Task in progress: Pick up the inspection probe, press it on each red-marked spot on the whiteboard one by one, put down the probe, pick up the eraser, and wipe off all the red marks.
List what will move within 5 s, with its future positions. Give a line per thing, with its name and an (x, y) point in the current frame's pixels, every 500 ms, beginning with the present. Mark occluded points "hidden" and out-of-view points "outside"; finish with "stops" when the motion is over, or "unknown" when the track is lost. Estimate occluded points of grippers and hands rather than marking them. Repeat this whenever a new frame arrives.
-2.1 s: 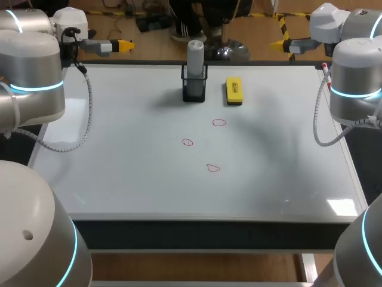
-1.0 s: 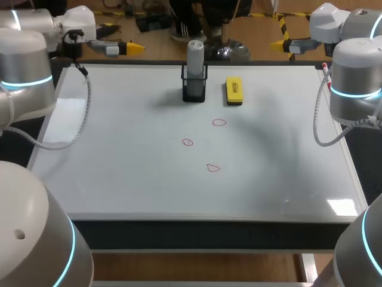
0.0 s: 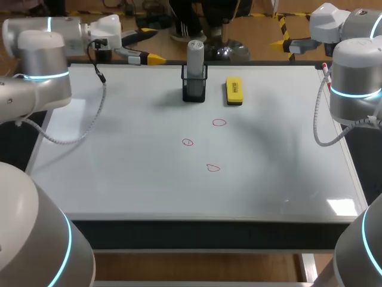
grey cylindrical probe: (195, 68) (195, 68) (195, 68) (195, 68) (195, 68) (195, 68) (195, 63) (197, 51) (180, 44) (157, 41) (134, 41)
robot's left gripper: (160, 44) (176, 48) (189, 49) (198, 50) (203, 52) (203, 55) (202, 53) (203, 39) (198, 21) (170, 16) (137, 28)

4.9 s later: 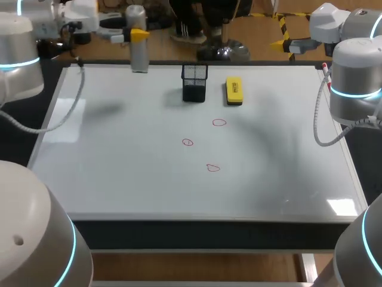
grey cylindrical probe: (138, 38) (120, 50) (115, 54) stops
robot's left gripper: (142, 25) (124, 38) (120, 41) stops
robot's right gripper: (289, 32) (289, 32) (289, 32) (280, 38) (272, 48) (268, 50) (267, 47) (260, 53) (257, 67) (248, 81) (240, 87)

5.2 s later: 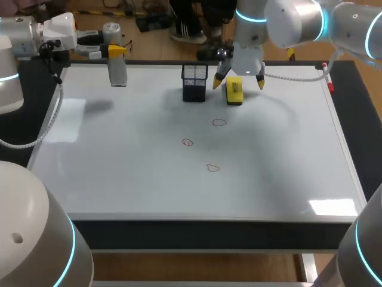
grey cylindrical probe: (115, 54) (115, 54) (115, 54) (115, 54) (115, 54) (115, 54) (115, 54) (133, 64) (158, 82) (170, 94) (178, 104)
yellow whiteboard eraser: (234, 91) (242, 88) (250, 85) (262, 85) (281, 89) (301, 93) (309, 95) stops
robot's left gripper: (120, 41) (120, 41) (120, 41) (120, 41) (120, 41) (120, 41) (120, 41) (136, 50) (166, 69) (181, 87) (188, 94)
robot's right gripper: (239, 89) (238, 89) (240, 86) (268, 80) (297, 87) (311, 93) stops

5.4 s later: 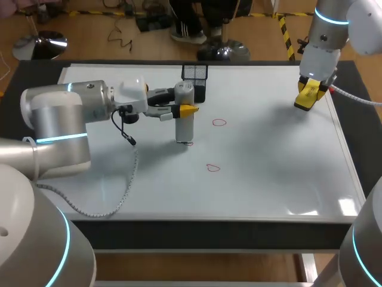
grey cylindrical probe: (184, 112) (187, 114) (187, 116) (187, 116) (186, 115) (176, 114) (150, 122) (128, 130) (111, 139) (101, 144) (101, 144)
yellow whiteboard eraser: (309, 95) (309, 95) (309, 95) (309, 95) (309, 95) (309, 95) (309, 95) (309, 95) (309, 95) (300, 98) (277, 107)
robot's left gripper: (191, 99) (193, 101) (193, 105) (193, 105) (194, 104) (183, 101) (158, 109) (130, 118) (108, 129) (105, 131) (105, 130)
robot's right gripper: (311, 94) (311, 94) (311, 94) (311, 94) (311, 94) (311, 94) (311, 94) (311, 94) (311, 94) (311, 94) (292, 97)

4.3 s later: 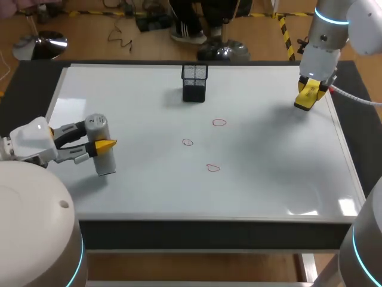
yellow whiteboard eraser: (309, 95) (286, 103) (264, 112) (234, 125) (201, 136) (183, 142) (182, 143) (185, 141) (196, 136) (206, 123) (239, 111)
robot's right gripper: (311, 94) (307, 95) (271, 106) (235, 121) (200, 133) (181, 139) (181, 139) (184, 139) (197, 133) (206, 120) (241, 108)

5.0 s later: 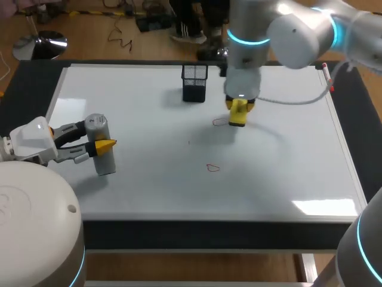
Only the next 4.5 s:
grey cylindrical probe: (101, 144) (101, 144) (101, 144) (101, 143) (123, 129) (150, 112) (180, 99) (201, 94) (220, 90) (220, 94)
yellow whiteboard eraser: (239, 111) (280, 110) (301, 110) (305, 111) stops
robot's left gripper: (105, 130) (105, 130) (105, 130) (105, 130) (127, 116) (155, 99) (186, 86) (215, 79) (227, 79) (228, 84)
robot's right gripper: (241, 108) (284, 107) (305, 108) stops

